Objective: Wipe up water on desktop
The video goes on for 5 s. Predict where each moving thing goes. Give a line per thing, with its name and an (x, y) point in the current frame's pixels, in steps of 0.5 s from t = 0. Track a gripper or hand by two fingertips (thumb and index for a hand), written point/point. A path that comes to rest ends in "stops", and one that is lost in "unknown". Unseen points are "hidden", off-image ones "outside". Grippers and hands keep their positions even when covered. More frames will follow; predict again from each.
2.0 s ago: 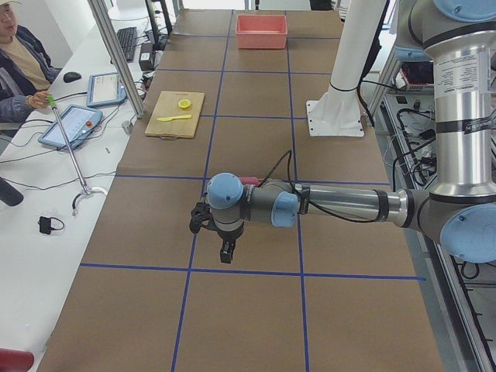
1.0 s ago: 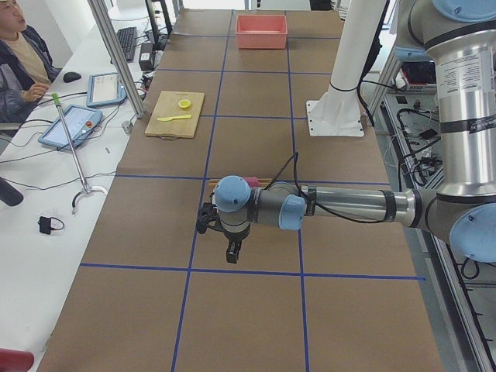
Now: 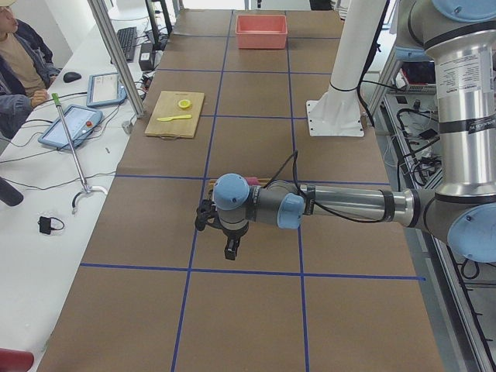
pink cloth: (245, 190) (245, 190) (245, 190) (245, 190) (245, 190) (245, 190) (244, 190) (244, 189) (243, 188) (241, 164) (239, 126)
robot's left gripper: (234, 254)/(241, 228) (233, 246)/(241, 220) (231, 236)/(238, 211) (231, 204)/(235, 181) (239, 192)/(239, 170) (240, 191)/(238, 171) (239, 191)/(238, 174) (239, 188)/(238, 180) (238, 183)/(238, 182) (239, 162)/(239, 162) (231, 113)/(231, 113)

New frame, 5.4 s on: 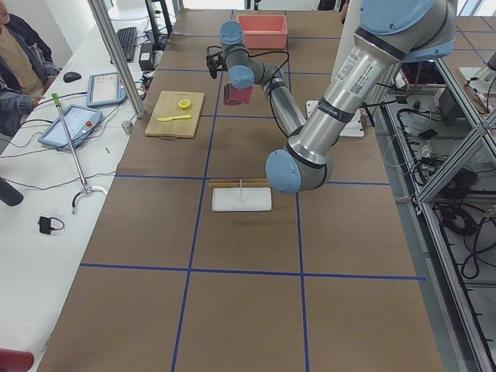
pink cloth: (237, 93) (237, 83) (237, 74) (237, 65) (239, 61) (239, 59) (239, 58) (240, 58) (242, 60) (248, 65) (263, 77)
robot's left gripper: (236, 84)/(236, 84) (236, 63)/(235, 62) (233, 57)/(232, 57) (236, 56)/(236, 55) (237, 51)/(237, 51) (238, 47)/(237, 47) (238, 46)/(238, 46) (239, 46)/(238, 46) (245, 51)/(235, 40) (246, 61)/(233, 46) (236, 90)/(227, 73)
robot's right gripper: (256, 12)/(250, 10) (253, 24)/(246, 23) (253, 41)/(245, 41) (255, 50)/(245, 48) (255, 52)/(246, 51) (253, 53)/(244, 50) (251, 52)/(245, 51) (249, 52)/(249, 52) (249, 52)/(249, 52) (254, 61)/(254, 60) (268, 80)/(268, 80)

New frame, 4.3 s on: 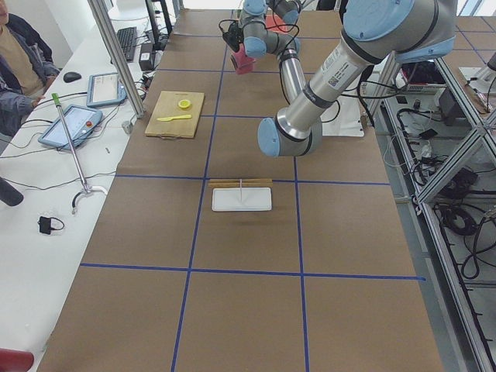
pink cloth: (243, 60) (258, 73) (273, 85) (270, 82) (266, 74) (266, 74) (266, 83) (267, 91) (265, 89) (263, 87) (261, 85)
robot's left gripper: (246, 56)/(234, 41) (241, 79)/(231, 62) (226, 113)/(218, 95) (224, 143)/(218, 124) (220, 178)/(220, 158) (223, 199)/(227, 178) (224, 199)/(229, 177) (226, 197)/(231, 175) stops
robot's right gripper: (252, 56)/(251, 55) (261, 72)/(261, 72) (280, 88)/(280, 88) (275, 81)/(275, 80) (272, 65)/(272, 64) (277, 78)/(277, 77) (280, 99)/(280, 98) (272, 87)/(272, 87) (273, 65)/(273, 64) (274, 76)/(274, 76) (267, 81)/(267, 80)

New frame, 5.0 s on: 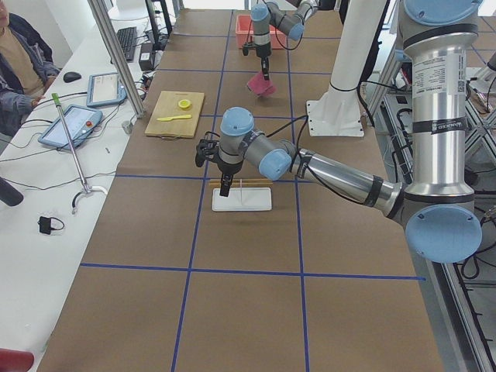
pink cloth: (261, 84) (257, 59) (255, 41) (260, 38) (264, 34) stops
human hand on the left: (41, 97)/(43, 100) (41, 91)/(44, 95) (40, 87)/(45, 91) outside outside outside outside outside outside outside outside
robot's left gripper: (224, 194)/(228, 173) (224, 195)/(228, 174) (224, 197)/(228, 176) (224, 197)/(228, 175) (224, 197)/(228, 175) (225, 197)/(229, 175) (228, 215)/(235, 193) (223, 249)/(231, 224) (229, 253)/(233, 226) (232, 252)/(235, 225) (239, 253)/(241, 226)
robot's right gripper: (267, 80)/(267, 79) (261, 55)/(262, 55) (261, 30)/(261, 29) (268, 5)/(267, 5) (271, 4)/(270, 2) (268, 6)/outside (263, 9)/(261, 3) stops

